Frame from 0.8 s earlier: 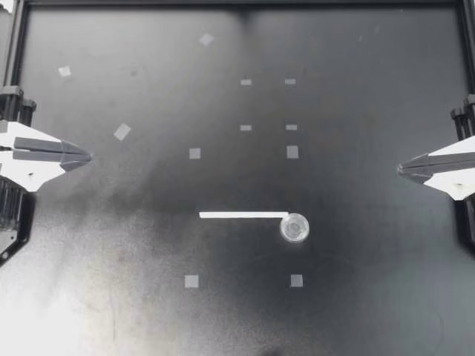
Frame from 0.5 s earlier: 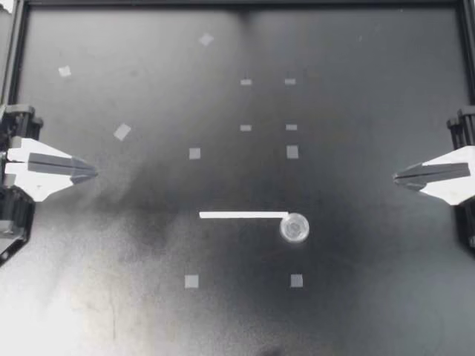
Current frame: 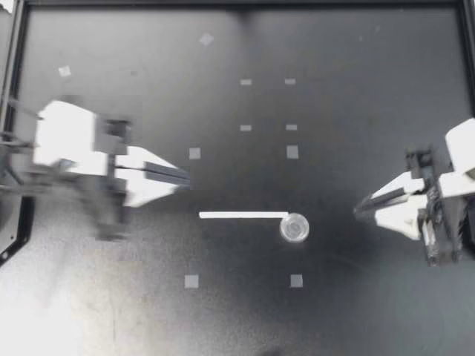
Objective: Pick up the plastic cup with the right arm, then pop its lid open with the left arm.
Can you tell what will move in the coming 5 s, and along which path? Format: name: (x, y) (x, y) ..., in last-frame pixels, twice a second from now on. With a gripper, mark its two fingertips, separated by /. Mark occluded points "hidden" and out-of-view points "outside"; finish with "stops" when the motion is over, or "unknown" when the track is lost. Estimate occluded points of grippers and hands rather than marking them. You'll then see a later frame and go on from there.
clear plastic cup: (295, 228) (295, 228) (295, 228) (295, 228) (295, 228) (297, 229) (298, 231) (296, 234) (295, 233) (300, 231) (308, 228)
robot's left gripper: (191, 180)/(191, 180) (269, 204)/(269, 204) (274, 216)/(274, 216) (275, 219)/(275, 219) (279, 220)/(279, 220) (278, 222)/(278, 222) (279, 223)/(279, 223) (280, 224)/(280, 224) (281, 224)/(281, 224) (277, 224)/(277, 224) (246, 209)/(247, 218)
robot's right gripper: (360, 223)/(358, 205) (342, 256)/(341, 218) (323, 253)/(324, 216) (315, 246)/(318, 208) (307, 248)/(311, 211) (301, 250)/(305, 212) (299, 250)/(302, 212) (301, 251)/(304, 215) (301, 244)/(303, 222) (299, 243)/(300, 227) (316, 234)/(315, 217)

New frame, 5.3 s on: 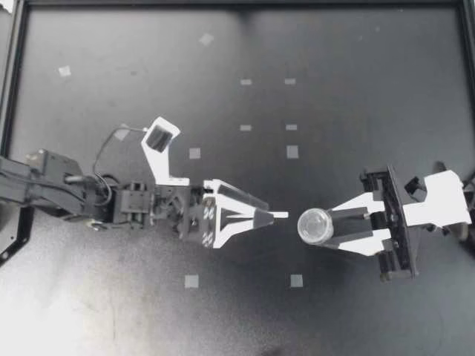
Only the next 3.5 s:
clear plastic cup: (315, 227) (301, 232) (307, 230) (314, 227) (318, 225) (314, 227) stops
clear plastic lid: (314, 226) (301, 231) (292, 223) (271, 221) (291, 243) stops
robot's left gripper: (258, 204)/(262, 219) (279, 221)/(276, 222) (278, 217)/(268, 230) (259, 201)/(256, 244) (258, 200)/(256, 252) stops
robot's right gripper: (324, 239)/(320, 219) (308, 241)/(305, 221) (305, 243)/(303, 225) (316, 239)/(313, 219) (313, 239)/(310, 219) stops

